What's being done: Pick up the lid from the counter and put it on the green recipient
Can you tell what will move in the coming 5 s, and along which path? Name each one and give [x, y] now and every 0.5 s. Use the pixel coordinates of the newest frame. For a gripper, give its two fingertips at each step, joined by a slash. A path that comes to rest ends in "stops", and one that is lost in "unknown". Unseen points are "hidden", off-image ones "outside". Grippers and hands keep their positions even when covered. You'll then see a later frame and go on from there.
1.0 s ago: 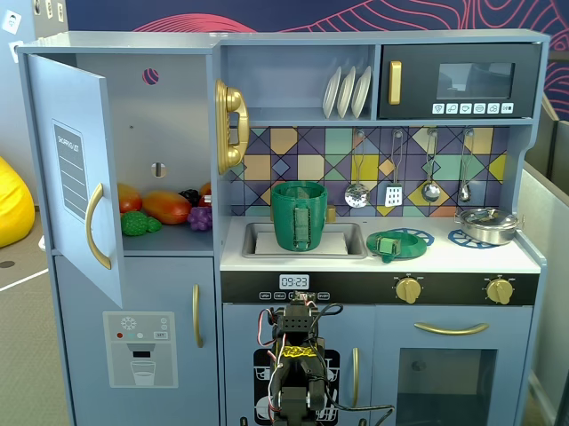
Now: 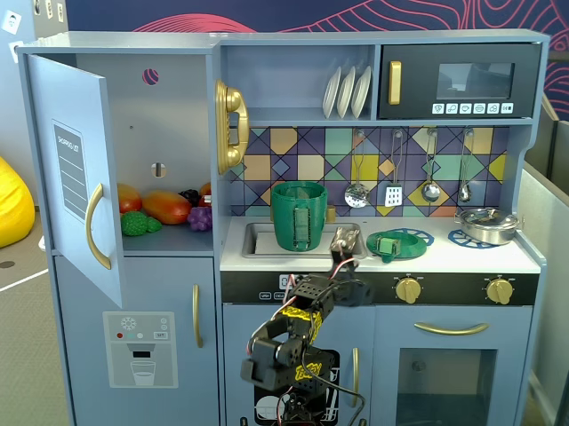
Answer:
green lid: [397, 245] [397, 245] [397, 245] [397, 245] [397, 245] [395, 238] [374, 206] [334, 176] [307, 174] [299, 184] [299, 187]
black robot gripper: [349, 277]/[362, 279] [364, 258]/[390, 261] [373, 247]/[398, 249] [379, 242]/[401, 246] [380, 243]/[399, 246] [380, 237]/[395, 240] [362, 206]/[377, 208] [323, 178]/[341, 179] [300, 176]/[318, 177] [295, 185]/[312, 185] [294, 189]/[313, 189]

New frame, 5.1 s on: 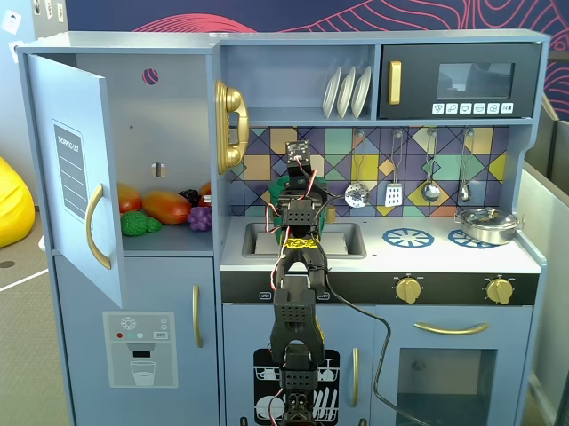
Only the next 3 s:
black robot gripper: [293, 189]/[313, 189] [287, 185]/[317, 185] [284, 189]/[311, 189] [296, 253]/[309, 253] [298, 299]/[304, 299] [297, 305]/[303, 305] [297, 306]/[302, 306]

